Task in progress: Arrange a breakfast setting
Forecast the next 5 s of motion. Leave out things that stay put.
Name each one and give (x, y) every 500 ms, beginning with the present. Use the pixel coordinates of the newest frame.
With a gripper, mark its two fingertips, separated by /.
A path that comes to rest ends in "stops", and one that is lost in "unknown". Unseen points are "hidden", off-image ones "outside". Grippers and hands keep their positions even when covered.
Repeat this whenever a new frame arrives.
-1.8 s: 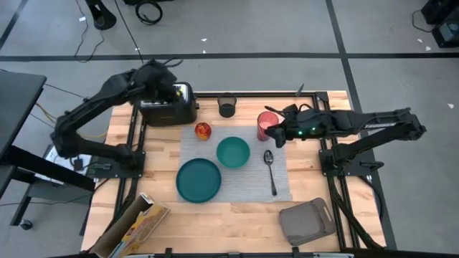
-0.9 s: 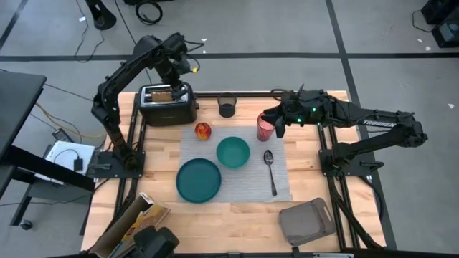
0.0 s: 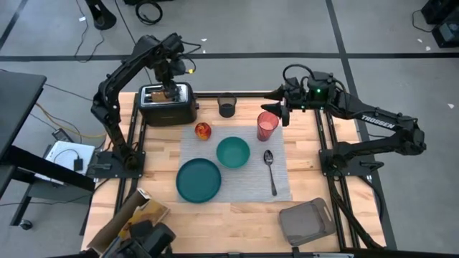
slice of toast: (162, 96) (162, 96) (162, 96) (163, 96) (161, 102) (170, 130) (182, 155) (191, 172) (197, 181) stops
robot's left gripper: (168, 85)/(171, 92) (161, 96)/(163, 102) (161, 97)/(161, 100) (159, 96)/(159, 97) (149, 95)/(149, 96) (163, 124)/(163, 125) (188, 162)/(188, 162) (195, 175)/(195, 176) (194, 170)/(195, 173) (181, 165)/(182, 170) (157, 167)/(156, 170)
robot's right gripper: (260, 105)/(262, 96) (260, 107)/(261, 96) (260, 107)/(261, 97) (260, 109)/(261, 99) (260, 107)/(262, 97) (247, 116)/(251, 108) (227, 149)/(232, 141) (212, 149)/(217, 140) (215, 153)/(219, 142) (217, 147)/(221, 133) (217, 137)/(221, 121)

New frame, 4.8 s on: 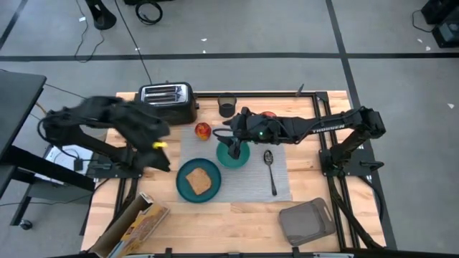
yellow cereal box: (132, 228) (132, 228) (132, 228) (132, 228) (132, 228) (139, 224) (147, 222) (155, 222) (161, 222) (165, 223) (171, 228)
robot's left gripper: (169, 166)/(170, 171) (143, 177)/(147, 177) (112, 210)/(117, 210) (108, 225)/(110, 226) (105, 221)/(114, 226) (126, 214)/(127, 215) (145, 213)/(145, 213) (157, 213)/(157, 213) (163, 214)/(163, 214) (167, 211)/(167, 212) (156, 206)/(156, 214)
robot's right gripper: (217, 139)/(222, 124) (218, 137)/(219, 121) (221, 135)/(222, 119) (223, 138)/(223, 122) (224, 138)/(225, 123) (225, 161)/(219, 145) (222, 192)/(215, 171) (204, 223)/(199, 201) (200, 230)/(197, 209) (196, 227)/(194, 212) (201, 227)/(199, 218)

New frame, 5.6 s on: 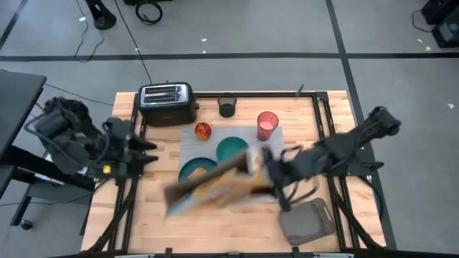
yellow cereal box: (219, 185) (257, 123) (253, 121) (249, 118) (241, 108) (205, 76) (186, 68) (190, 68) (197, 69) (199, 66) (205, 61)
robot's left gripper: (158, 147)/(158, 157) (218, 139)/(222, 161) (229, 125)/(236, 146) (236, 120)/(239, 142) (233, 122)/(234, 130) (214, 98)/(215, 106) (195, 87)/(195, 96) (203, 92)/(204, 100) (209, 91)/(210, 100) (211, 88)/(212, 106) (202, 92)/(203, 118)
robot's right gripper: (246, 195)/(244, 184) (265, 149)/(262, 138) (279, 142)/(276, 131) (263, 145)/(261, 135) (260, 142)/(258, 128) (285, 114)/(285, 85) (258, 116)/(257, 88) (251, 113)/(247, 84) (256, 103)/(253, 84) (256, 100)/(254, 84) (261, 95)/(260, 79)

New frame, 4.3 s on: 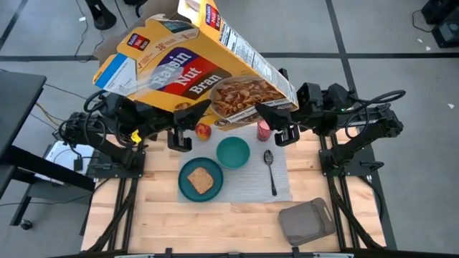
yellow cereal box: (196, 68) (202, 63) (208, 58) (234, 76) (257, 99) (273, 127) (273, 132) (274, 138) (273, 143) (265, 146) (262, 143)
robot's left gripper: (210, 89)/(211, 101) (207, 90)/(207, 115) (199, 92)/(198, 118) (191, 102)/(191, 124) (172, 116)/(177, 129) (171, 115)/(175, 127) (172, 113)/(176, 127) (172, 113)/(176, 127) (172, 113)/(176, 127) (171, 114)/(176, 128) (168, 113)/(172, 127)
robot's right gripper: (256, 101)/(254, 84) (259, 98)/(257, 82) (267, 92)/(265, 75) (278, 90)/(277, 74) (299, 114)/(296, 102) (308, 133)/(304, 122) (311, 139)/(308, 128) (309, 141)/(307, 131) (299, 143)/(299, 133) (292, 144)/(291, 134) (289, 143)/(289, 133)

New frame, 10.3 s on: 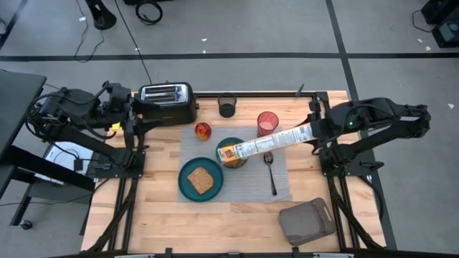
yellow cereal box: (266, 143) (271, 141) (282, 135) (291, 126) (305, 105) (329, 69) (310, 58) (295, 54) (300, 51) stops
robot's left gripper: (161, 107)/(164, 121) (161, 104)/(162, 116) (159, 94)/(157, 106) (142, 69)/(136, 84) (154, 72)/(152, 89) (194, 89)/(199, 109) (205, 84)/(209, 103) (212, 84)/(215, 105) (207, 71)/(212, 92) (208, 69)/(210, 91) (215, 73)/(217, 95)
robot's right gripper: (295, 141)/(292, 130) (299, 141)/(298, 130) (307, 138)/(307, 128) (318, 135)/(317, 124) (342, 116)/(337, 105) (355, 98)/(348, 87) (331, 98)/(325, 85) (317, 97)/(311, 83) (318, 93)/(313, 78) (313, 96)/(307, 81) (312, 97)/(306, 82)

